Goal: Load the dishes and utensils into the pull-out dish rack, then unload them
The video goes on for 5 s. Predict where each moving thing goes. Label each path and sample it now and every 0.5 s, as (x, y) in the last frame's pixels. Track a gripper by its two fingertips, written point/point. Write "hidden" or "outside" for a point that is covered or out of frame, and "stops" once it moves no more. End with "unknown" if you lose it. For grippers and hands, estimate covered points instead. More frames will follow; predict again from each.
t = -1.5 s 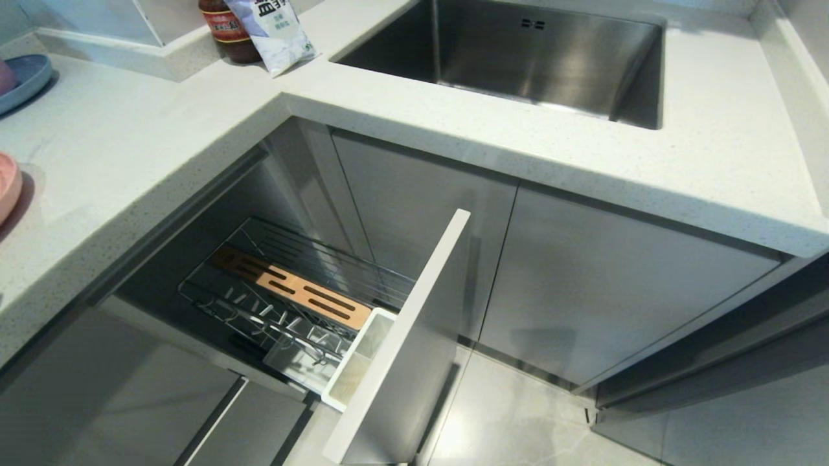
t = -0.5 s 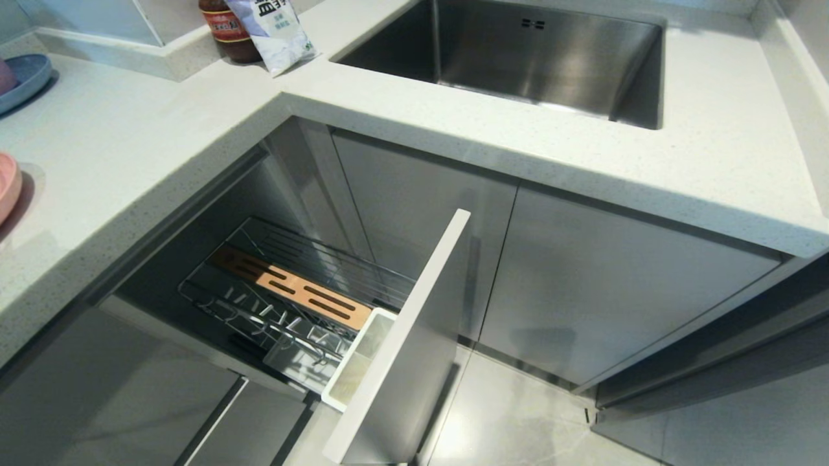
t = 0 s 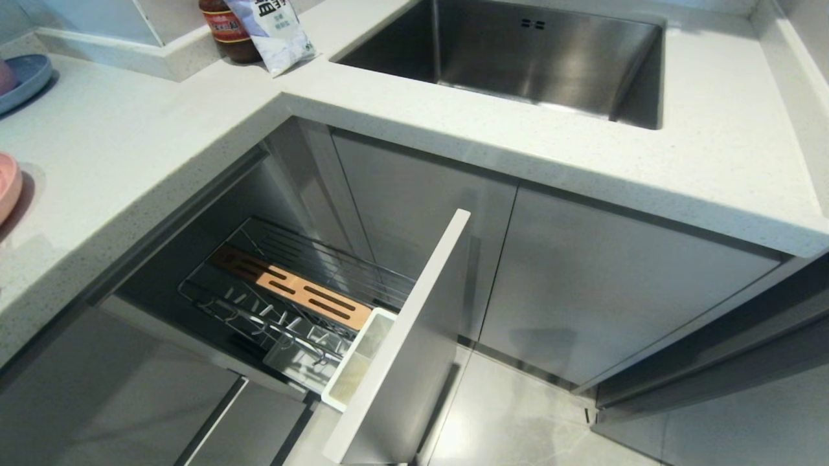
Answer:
robot's left gripper: outside outside outside outside outside outside outside outside (232, 61)/(233, 59) (368, 202)/(369, 202) (428, 297)/(430, 297)

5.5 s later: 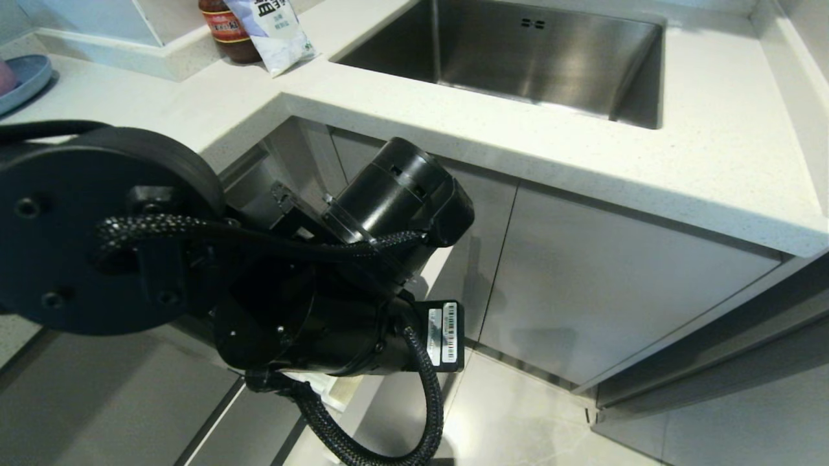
grey pull-out dish rack drawer: (345, 329) (344, 328) (332, 322) (313, 313) (293, 301) (275, 292) (259, 284) (245, 276) (238, 273) stops
robot's left gripper: (436, 346)/(438, 346) (426, 342)/(427, 342) (410, 331)/(411, 331) (374, 317)/(375, 317) (337, 308)/(338, 308) (287, 296)/(289, 296) (248, 288)/(249, 288) (245, 288)/(246, 289) (242, 285)/(244, 285) (242, 229)/(243, 229) (265, 200)/(267, 200)

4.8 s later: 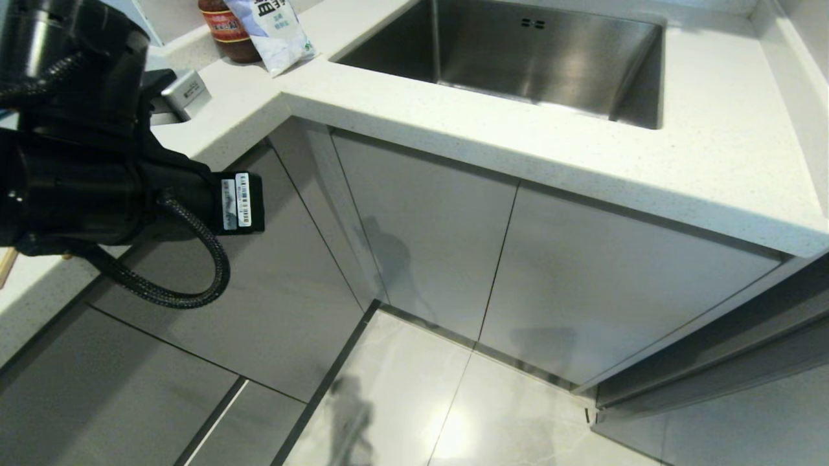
grey pull-out dish rack drawer: (238, 273) (238, 273) (238, 273) (238, 273) (238, 273) (238, 273) (238, 273) (238, 273) (238, 273) (246, 283) (259, 301)
wooden chopstick: (35, 211) (35, 211) (35, 211) (35, 211) (35, 211) (35, 211) (35, 211) (35, 211) (35, 211) (59, 216) (98, 224)
wooden chopstick: (76, 194) (76, 194) (76, 194) (76, 194) (77, 194) (79, 194) (79, 194) (79, 194) (79, 194) (100, 201) (136, 211)
robot's left gripper: (258, 209)/(259, 209) (241, 171)/(242, 170) (109, 101)/(110, 100) outside outside outside outside outside outside stops

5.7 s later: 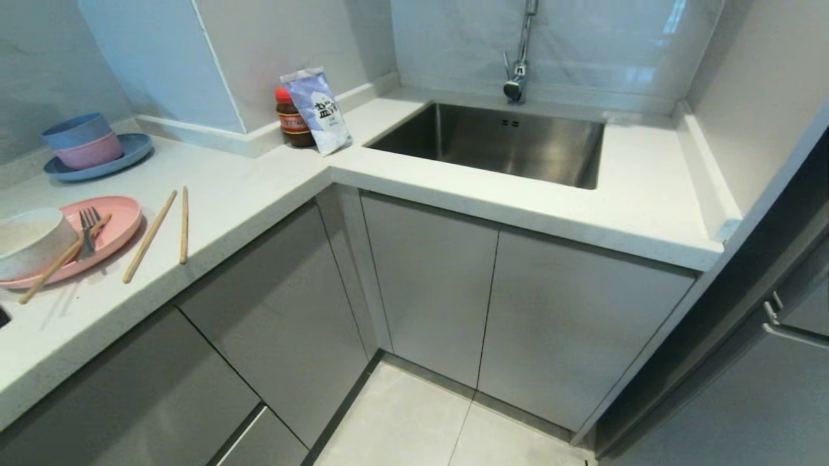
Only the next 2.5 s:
grey pull-out dish rack drawer: (276, 324) (290, 341) (301, 355) (308, 366) (312, 374) (312, 375)
wooden chopstick: (150, 236) (181, 249) (207, 262) (224, 273) (234, 282) (236, 283)
wooden chopstick: (184, 225) (212, 239) (235, 254) (250, 267) (259, 276) (260, 277)

